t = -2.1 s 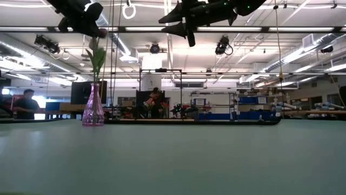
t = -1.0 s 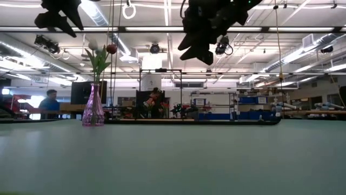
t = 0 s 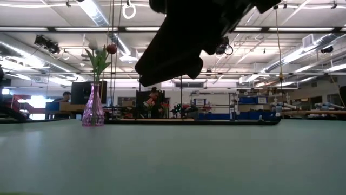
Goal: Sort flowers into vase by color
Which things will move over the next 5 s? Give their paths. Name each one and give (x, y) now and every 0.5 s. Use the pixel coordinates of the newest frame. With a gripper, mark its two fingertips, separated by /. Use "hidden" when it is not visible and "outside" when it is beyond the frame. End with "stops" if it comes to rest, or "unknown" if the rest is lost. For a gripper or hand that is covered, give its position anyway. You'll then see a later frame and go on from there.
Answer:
red tulip: hidden hidden hidden hidden hidden (137, 8) (141, 7) (143, 7) (123, 6) (99, 19) (103, 28)
robot's left gripper: outside outside outside outside outside outside outside outside outside (106, 17)/(107, 17) (108, 31)/(108, 31)
robot's right gripper: (139, 70)/(143, 82) (232, 55)/(194, 88) outside (87, 188)/(89, 185) (129, 26)/(130, 26) outside outside outside outside (128, 6)/(128, 16) (133, 9)/(133, 19)

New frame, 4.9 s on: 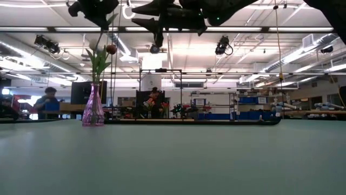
red tulip: (103, 27) (105, 32) (102, 27) (102, 31) (100, 32) (100, 44) (99, 65) (99, 72) stops
robot's left gripper: (106, 29)/(107, 29) (110, 33)/(111, 33) (106, 22)/(107, 22) (105, 33)/(105, 32) (105, 26)/(106, 26) (104, 40)/(105, 40) (93, 48)/(101, 47) (84, 31)/(96, 27) (85, 1)/outside outside outside
robot's right gripper: (132, 9)/(132, 18) (137, 14)/(137, 23) (142, 21)/(142, 29) (142, 22)/(142, 30) (142, 21)/(142, 29) (142, 22)/(142, 30) (143, 29)/(144, 37) (140, 24)/(141, 33) outside outside outside

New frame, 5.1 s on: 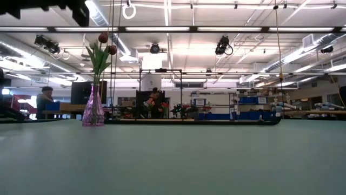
robot's left gripper: outside (104, 21)/(104, 21) (104, 40)/(104, 40) (103, 44)/(103, 44) (94, 43)/(94, 43) (88, 50)/(88, 50) stops
robot's right gripper: outside (261, 4)/(260, 4) (269, 26)/(269, 26) (272, 28)/(272, 28) (275, 26)/(274, 26) (273, 36)/(273, 36) (275, 33)/(272, 37) stops

